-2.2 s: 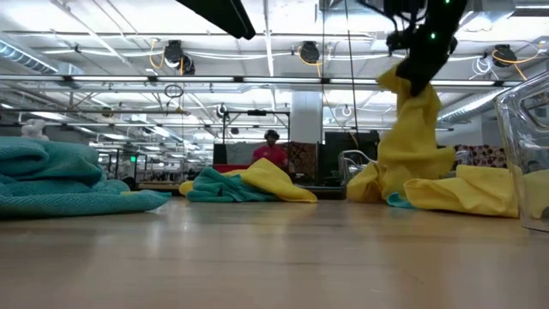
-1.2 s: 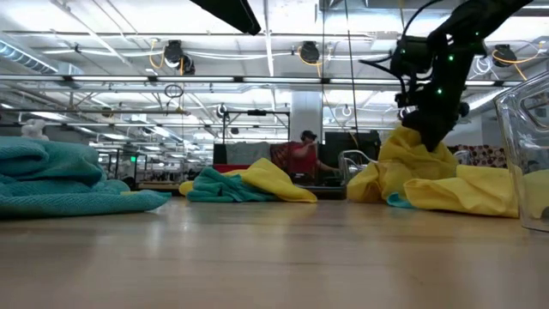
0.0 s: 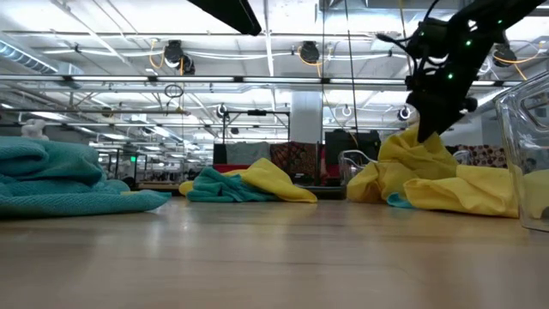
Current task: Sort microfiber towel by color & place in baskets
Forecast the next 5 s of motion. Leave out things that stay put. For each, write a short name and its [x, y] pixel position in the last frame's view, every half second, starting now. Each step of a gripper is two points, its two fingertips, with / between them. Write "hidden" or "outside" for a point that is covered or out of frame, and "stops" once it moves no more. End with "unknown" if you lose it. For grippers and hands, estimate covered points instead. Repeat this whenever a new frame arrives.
yellow microfiber towel: [407, 166] [407, 166] [404, 171] stops
left gripper: [247, 33]/[258, 34] [254, 42]/[264, 41] [257, 42]/[266, 42] [256, 42]/[265, 42] [256, 42]/[264, 42] [237, 55]/[248, 54] [187, 82]/[204, 81] [125, 113]/[148, 111] [68, 144]/[98, 139] [57, 160]/[77, 153] [61, 162]/[72, 158]
right gripper: [420, 142]/[437, 136] [418, 137]/[426, 135] [410, 155]/[415, 152] [402, 175]/[407, 173] [403, 156]/[409, 155] [408, 117]/[408, 111] [421, 94]/[410, 83] [437, 83]/[416, 70] [450, 74]/[421, 59] stops

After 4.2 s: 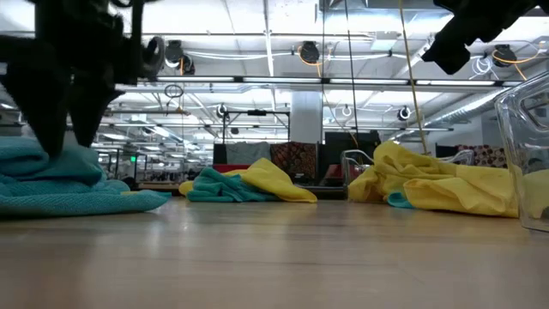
teal microfiber towel: [39, 163] [39, 163] [43, 162] [73, 127] [126, 101] [161, 93] [203, 83] [242, 73] [251, 73] [242, 71] [256, 58]
teal microfiber towel: [77, 197] [77, 197] [81, 197] [122, 192] [181, 186] [200, 185] [246, 186] [282, 188] stops
yellow microfiber towel: hidden hidden hidden [15, 196] [133, 196] [163, 197] stops
teal microfiber towel: hidden hidden hidden [4, 144] [45, 165] [69, 168] [74, 173] [75, 178] stops
left gripper: [53, 157]/[85, 149] [59, 161]/[72, 156] [63, 162]/[71, 159] [109, 83]/[119, 80] outside outside outside outside outside outside outside
right gripper: [450, 74]/[421, 58] [451, 73]/[421, 59] [452, 73]/[422, 59] [454, 74]/[424, 61] [455, 75]/[425, 61] [433, 73]/[407, 51] [387, 70]/[352, 38] [344, 60]/[301, 16] [282, 35]/[267, 9] [264, 17]/[257, 5] [273, 7]/[268, 2]

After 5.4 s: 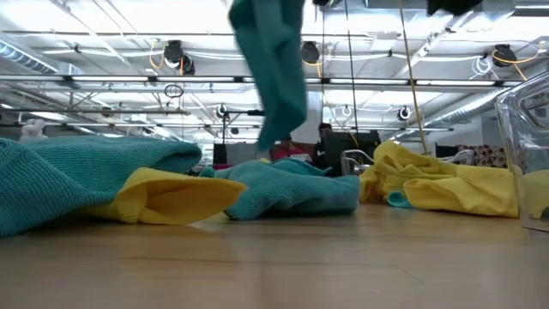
teal microfiber towel: [273, 45] [421, 21] [523, 62] [544, 150] hidden hidden hidden [542, 158] [546, 157] [547, 151] [547, 150]
clear plastic basket: [528, 152] [528, 152] [528, 152] [528, 152] [528, 152] [529, 152] [530, 152] [531, 152] [536, 151] [540, 151] [540, 151]

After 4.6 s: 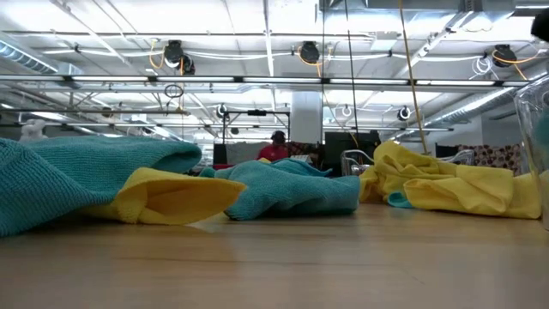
yellow microfiber towel: [480, 191] [480, 191] [480, 191] [480, 191] [480, 191] [480, 191] [480, 191] [480, 192] [478, 194] [467, 168] [467, 124]
teal microfiber towel: [455, 202] [455, 202] [455, 202] [455, 202] [455, 202] [455, 202] [455, 202] [455, 202] [454, 202] [445, 191] [417, 162]
left gripper: outside outside outside [263, 16]/[269, 14] [270, 18]/[276, 14] [273, 28]/[280, 23] [274, 39]/[282, 34] [280, 34]/[287, 29] [288, 25]/[296, 18] stops
right gripper: outside outside outside outside outside outside [492, 130]/[534, 129] [494, 177]/[519, 189] [495, 195]/[510, 201] [474, 148]/[480, 148] [445, 72]/[451, 71]

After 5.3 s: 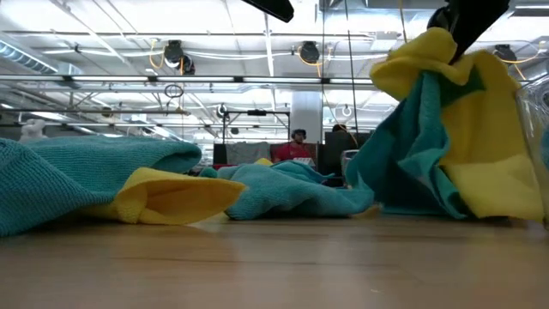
yellow microfiber towel: [470, 124] [459, 133] [444, 134] [413, 103] [394, 67] [406, 53] [397, 75] [390, 96] [384, 115] [378, 134] [382, 149]
teal microfiber towel: [410, 154] [421, 167] [431, 178] stops
right gripper: [444, 64]/[450, 64] [433, 66]/[439, 66] [421, 60]/[427, 61] [405, 17]/[410, 17] outside outside outside [389, 32]/[393, 34] [384, 63]/[387, 65] [378, 94]/[382, 96] [387, 129]/[391, 131]

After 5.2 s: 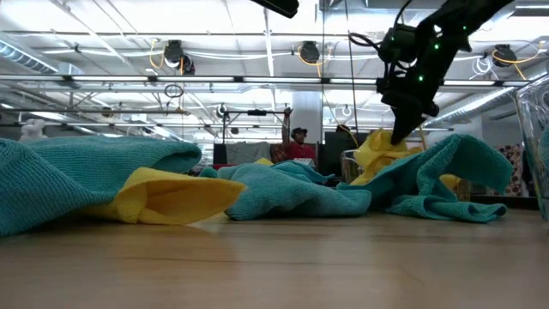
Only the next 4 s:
teal microfiber towel: [290, 192] [290, 192] [290, 192] [290, 192] [290, 192] [293, 196] [300, 196] [338, 156] [385, 107]
teal microfiber towel: [431, 179] [431, 179] [431, 179] [431, 179] [431, 179] [434, 181] [439, 184] [442, 185] [444, 186]
left gripper: [290, 18]/[297, 12] [293, 15]/[299, 9] [292, 17]/[298, 11] [292, 62]/[299, 56] [291, 154]/[298, 149] [293, 196]/[291, 183] [306, 201]/[303, 193] [344, 142]/[340, 135] [389, 66]/[384, 61]
right gripper: [391, 142]/[395, 145] [391, 172]/[396, 173] [389, 174]/[394, 176] [386, 136]/[395, 142] [394, 100]/[401, 112] [401, 71]/[405, 87] [403, 61]/[404, 80] outside outside

